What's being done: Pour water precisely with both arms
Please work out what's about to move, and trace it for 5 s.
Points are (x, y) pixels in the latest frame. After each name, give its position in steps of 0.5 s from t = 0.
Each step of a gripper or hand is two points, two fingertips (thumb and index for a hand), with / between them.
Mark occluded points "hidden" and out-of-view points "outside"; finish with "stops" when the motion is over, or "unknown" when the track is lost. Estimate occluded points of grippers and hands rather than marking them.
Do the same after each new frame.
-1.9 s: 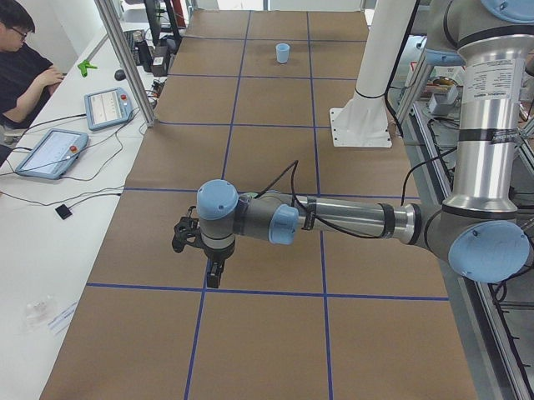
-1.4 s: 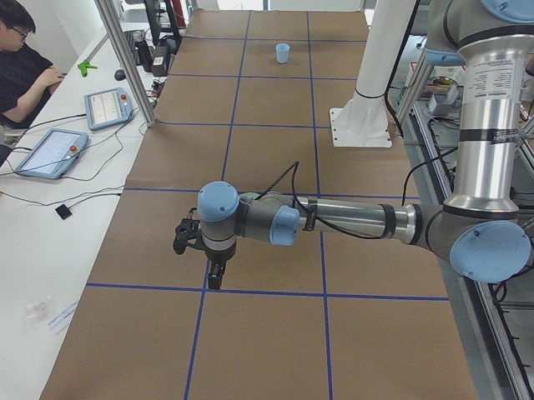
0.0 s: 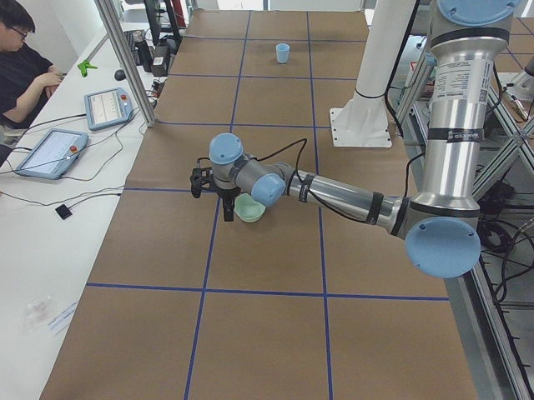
light green bowl: (249, 208) (249, 208) (249, 208) (249, 208) (249, 208) (250, 203) (241, 167) (233, 131) (243, 120) (247, 116) (247, 119)
hand on the left: (57, 73)/(63, 78) (57, 73)/(63, 77) (58, 74)/(64, 79) (59, 75)/(65, 81) (61, 77)/(67, 84) (61, 77)/(67, 84) (61, 78)/(67, 84) (56, 79)/(63, 86) (35, 85)/(43, 96) (28, 89)/(37, 101) (32, 90)/(42, 101)
hand on the right: (55, 73)/(63, 78) (55, 73)/(63, 78) (65, 74)/(73, 80) (76, 76)/(84, 82) (88, 77)/(96, 84) (88, 78)/(96, 84) (87, 78)/(96, 84) (88, 78)/(96, 84) (94, 74)/(103, 82) stops
robot's left gripper: (227, 220)/(228, 196) (248, 220)/(247, 198) (251, 227)/(250, 206) (253, 231)/(253, 211) (254, 228)/(254, 217) (256, 216)/(256, 215) (240, 177)/(240, 176) (247, 129)/(247, 129) (257, 119)/(256, 119) (253, 125)/(253, 125) (253, 130)/(249, 124)

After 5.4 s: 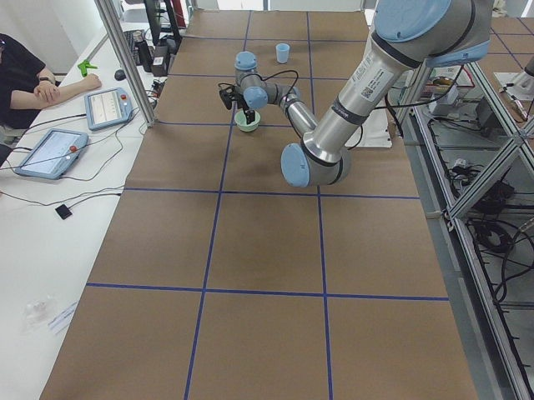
hand on the left: (36, 91)/(46, 101) (26, 92)/(35, 103) (16, 94)/(24, 105) (10, 84)/(12, 94) (4, 71)/(1, 79) outside outside outside outside outside outside
robot's left gripper: (248, 124)/(240, 110) (245, 124)/(236, 109) (246, 130)/(237, 115) (247, 132)/(238, 118) (247, 132)/(238, 118) (248, 135)/(239, 121) (249, 138)/(240, 123) stops
robot's right gripper: outside outside (279, 2)/outside (278, 20)/(283, 12) (282, 33)/(287, 24) (290, 42)/(294, 33) (291, 51)/(295, 41) (288, 55)/(292, 45) stops

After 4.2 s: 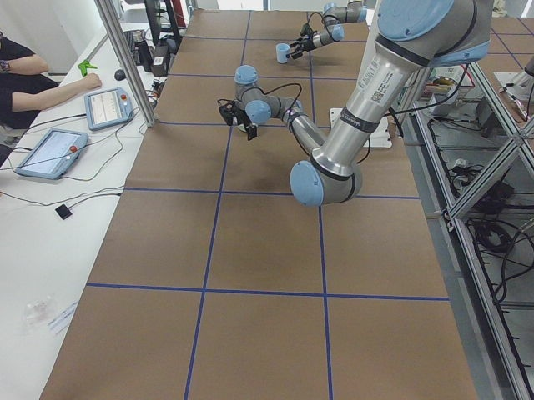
light blue cup: (282, 53) (282, 53) (282, 53) (282, 53) (282, 53) (282, 53) (282, 53) (279, 51) (273, 49) (267, 47) (260, 49)
robot's left gripper: (249, 139)/(240, 125) (249, 140)/(240, 126) (249, 140)/(240, 126) (249, 140)/(240, 126) (249, 141)/(240, 127) (250, 143)/(240, 129) (250, 143)/(240, 129) (250, 143)/(240, 129) (250, 143)/(240, 129) (247, 141)/(239, 126) (239, 151)/(234, 134)
robot's right gripper: (286, 55)/(289, 46) (285, 56)/(288, 46) (285, 56)/(288, 46) (283, 56)/(286, 46) (281, 55)/(285, 45) (280, 55)/(283, 45) (279, 55)/(283, 45) (277, 56)/(281, 47) (274, 55)/(276, 48) (266, 51)/(267, 43) (257, 53)/(254, 45)

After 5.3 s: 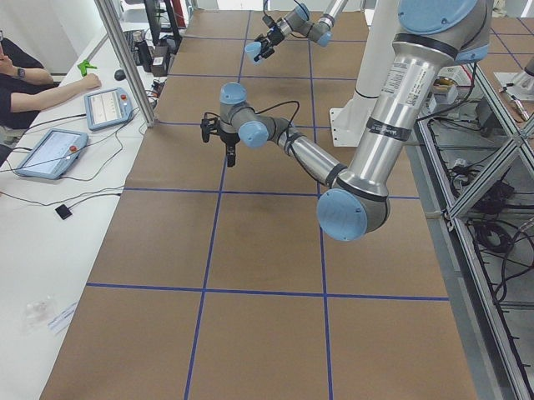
light blue cup: (255, 53) (252, 64) (249, 75) (250, 83) (253, 88) (257, 93) (261, 98) (259, 100) (257, 102) stops
hand on the left: (3, 54)/(0, 47) (7, 57)/(0, 55) (12, 60)/(0, 64) (14, 62)/(0, 68) (15, 63)/(0, 69) (14, 64)/(0, 69) (12, 64)/(0, 70) (10, 61)/(0, 67) (9, 57)/(0, 65) stops
robot's left gripper: (229, 167)/(228, 149) (214, 190)/(217, 170) (212, 197)/(215, 177) (212, 200)/(215, 180) (212, 200)/(215, 180) (212, 202)/(214, 182) (212, 202)/(214, 182) (212, 204)/(215, 184) stops
robot's right gripper: (253, 60)/(248, 53) (251, 81)/(244, 74) (250, 88)/(242, 80) (250, 89)/(243, 82) (254, 95)/(246, 88) (262, 103)/(253, 95) (266, 106)/(258, 98) (266, 107)/(258, 100) stops

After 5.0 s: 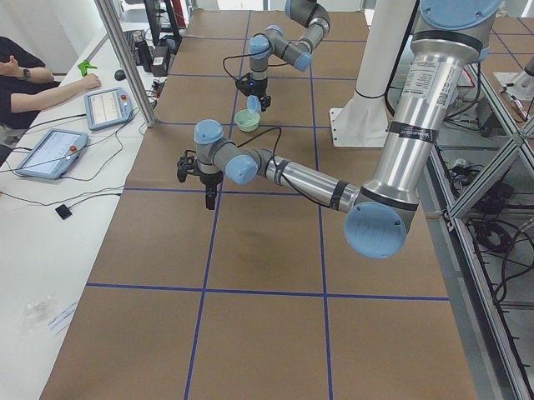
light blue cup: (255, 104) (255, 104) (256, 103) (253, 104) (248, 97) (243, 79) (241, 59) (242, 37) (251, 31) (262, 34) (275, 45)
robot's right gripper: (263, 110)/(255, 102) (263, 109)/(255, 101) (265, 107)/(256, 99) (264, 106)/(255, 99) (257, 109)/(247, 102) (246, 92)/(238, 83) (242, 64)/(238, 55) (239, 43)/(240, 34) (245, 29)/(250, 22) (259, 39)/(265, 32) (270, 50)/(274, 44)

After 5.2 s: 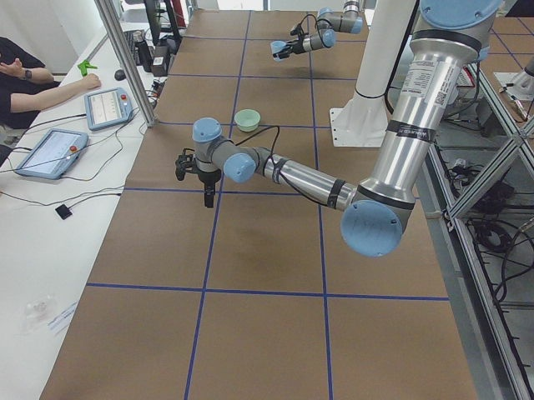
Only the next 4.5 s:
light blue cup: (279, 50) (280, 54) (281, 57) (282, 61) stops
hand on the left: (18, 58)/(1, 63) (17, 58)/(1, 63) (17, 58)/(0, 63) (17, 57)/(0, 62) (14, 57)/(0, 64) (11, 57)/(0, 64) stops
robot's right gripper: (273, 54)/(277, 47) (276, 60)/(279, 54) (277, 63)/(280, 56) (277, 64)/(280, 57) (277, 64)/(280, 56) (278, 65)/(281, 55) (281, 67)/(283, 58) (283, 68)/(285, 59) (284, 68)/(286, 58) (288, 68)/(289, 58)

